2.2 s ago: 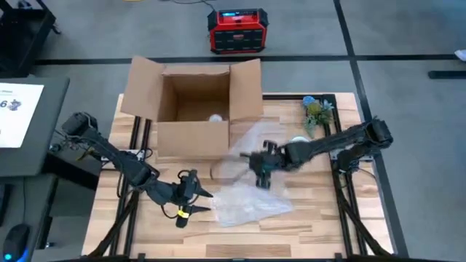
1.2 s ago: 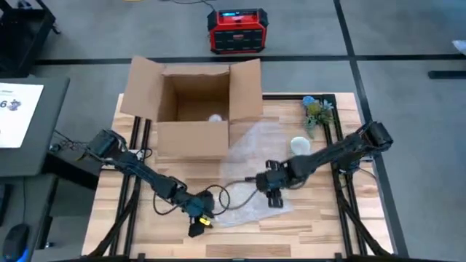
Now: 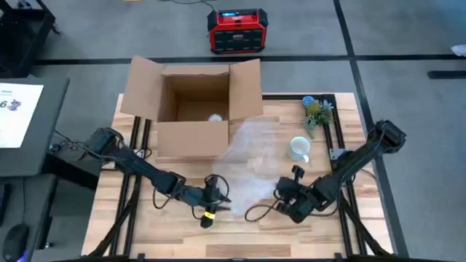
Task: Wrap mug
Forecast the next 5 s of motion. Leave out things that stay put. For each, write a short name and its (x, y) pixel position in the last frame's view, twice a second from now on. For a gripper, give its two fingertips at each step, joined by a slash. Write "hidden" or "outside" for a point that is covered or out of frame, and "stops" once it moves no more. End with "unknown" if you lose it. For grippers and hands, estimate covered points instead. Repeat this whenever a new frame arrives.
bubble wrap sheet: (249, 169) (246, 162) (245, 170) (243, 173) (245, 171) (244, 168) (242, 166) (243, 166) (244, 164) (245, 160) (245, 160)
left gripper: (232, 201)/(231, 210) (217, 178)/(217, 180) (213, 175)/(213, 178) (211, 177)/(211, 179) (210, 178)/(210, 180) (213, 186)/(213, 188) (226, 193)/(226, 199) (243, 189)/(243, 197) (245, 179)/(247, 184) (240, 162)/(243, 173) (240, 162)/(243, 173)
right gripper: (276, 191)/(276, 194) (265, 170)/(265, 172) (263, 158)/(263, 160) (262, 174)/(262, 176) (271, 174)/(271, 177) (266, 168)/(266, 171) (259, 157)/(258, 164) (262, 148)/(258, 163) (265, 158)/(262, 172) (274, 181)/(273, 192) (272, 177)/(267, 186)

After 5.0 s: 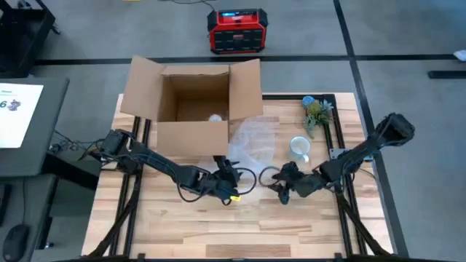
bubble wrap sheet: (245, 160) (245, 160) (245, 163) (252, 182) (260, 192) (262, 188) (263, 181) (263, 175) (264, 167) (266, 176) (266, 176)
left gripper: (240, 162)/(243, 173) (240, 162)/(244, 173) (242, 165)/(245, 177) (242, 170)/(245, 182) (244, 171)/(247, 181) (245, 171)/(247, 179) (244, 171)/(245, 177) (243, 172)/(244, 174) (243, 162)/(244, 164) (243, 164)/(244, 167) (242, 168)/(243, 170)
right gripper: (272, 177)/(267, 186) (263, 184)/(259, 187) (256, 190)/(255, 191) (273, 198)/(272, 200) (286, 204)/(286, 206) (290, 206)/(290, 208) (292, 206)/(292, 208) (293, 206)/(293, 208) (295, 209)/(295, 212) (301, 215)/(301, 217) (298, 200)/(298, 205)

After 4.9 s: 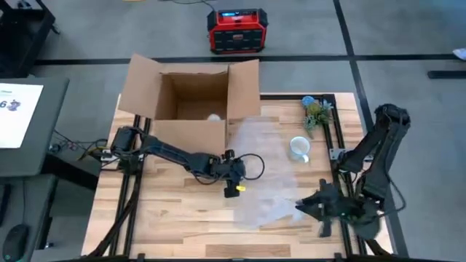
bubble wrap sheet: (264, 174) (269, 179) (267, 176) (270, 177) (270, 173) stops
left gripper: (242, 172)/(242, 175) (243, 157)/(244, 160) (240, 150)/(243, 156) (245, 172)/(248, 183) (247, 174)/(248, 176) (245, 170)/(246, 172) stops
right gripper: (296, 202)/(296, 207) (302, 195)/(302, 201) (302, 195)/(302, 200) (298, 194)/(299, 199) (294, 195)/(295, 201) (297, 218)/(299, 225) (296, 226)/(296, 230) (290, 227)/(290, 230) (290, 229)/(290, 232) (289, 231)/(289, 234) (285, 232)/(285, 235)

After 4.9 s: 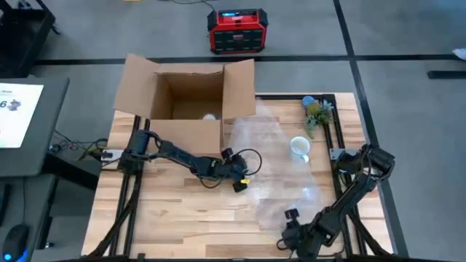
bubble wrap sheet: (273, 173) (271, 178) (272, 184) (274, 189) (274, 190) (274, 191) (274, 191) (274, 191) (291, 191) (294, 191) (296, 190)
left gripper: (245, 170)/(245, 172) (244, 173)/(245, 175) (241, 174)/(242, 177) (240, 176)/(240, 178) (239, 177)/(240, 179) (239, 178)/(240, 180) (239, 180)/(240, 182) (242, 173)/(242, 175) (230, 180)/(231, 182) (248, 178)/(249, 180) (269, 158)/(270, 168)
right gripper: (285, 232)/(285, 235) (285, 231)/(285, 234) (290, 207)/(292, 217) (295, 184)/(297, 199) (297, 164)/(297, 176) (299, 144)/(297, 154) (296, 154)/(295, 159) (290, 181)/(290, 186) (304, 197)/(305, 202) stops

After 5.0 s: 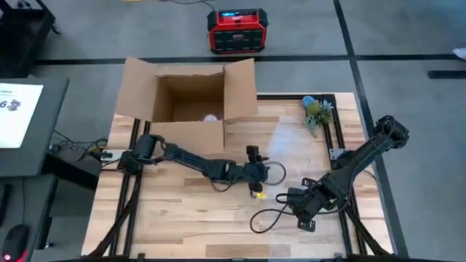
bubble wrap sheet: (296, 190) (293, 189) (288, 188) (285, 188) stops
white mug: hidden (303, 193) (301, 192) (294, 186) (284, 185) (283, 189) (283, 194) stops
left gripper: (269, 158)/(270, 168) (259, 158)/(260, 168) (251, 149)/(254, 158) (249, 155)/(252, 166) (230, 161)/(234, 172) (226, 161)/(232, 172) stops
right gripper: (302, 199)/(303, 204) (301, 199)/(302, 204) (299, 197)/(300, 202) (292, 192)/(293, 196) (282, 188)/(283, 193) (282, 192)/(283, 196) (282, 195)/(283, 202) (287, 180)/(290, 193) (286, 136)/(285, 146) (284, 106)/(281, 111) (285, 114)/(282, 117)

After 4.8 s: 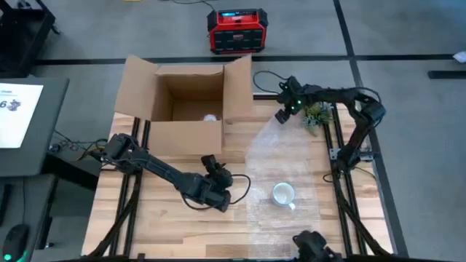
bubble wrap sheet: (285, 188) (284, 192) (284, 197) (283, 202) (283, 205) (282, 209) (282, 210) (282, 215) stops
right gripper: (285, 106)/(282, 110) (284, 125)/(283, 128) (284, 144)/(283, 146) (285, 164)/(285, 166) (288, 191)/(288, 193) (292, 218)/(292, 220) (286, 225)/(287, 227) (294, 240)/(295, 242) (298, 248)/(298, 251) (299, 244)/(299, 249) (299, 236)/(299, 245)

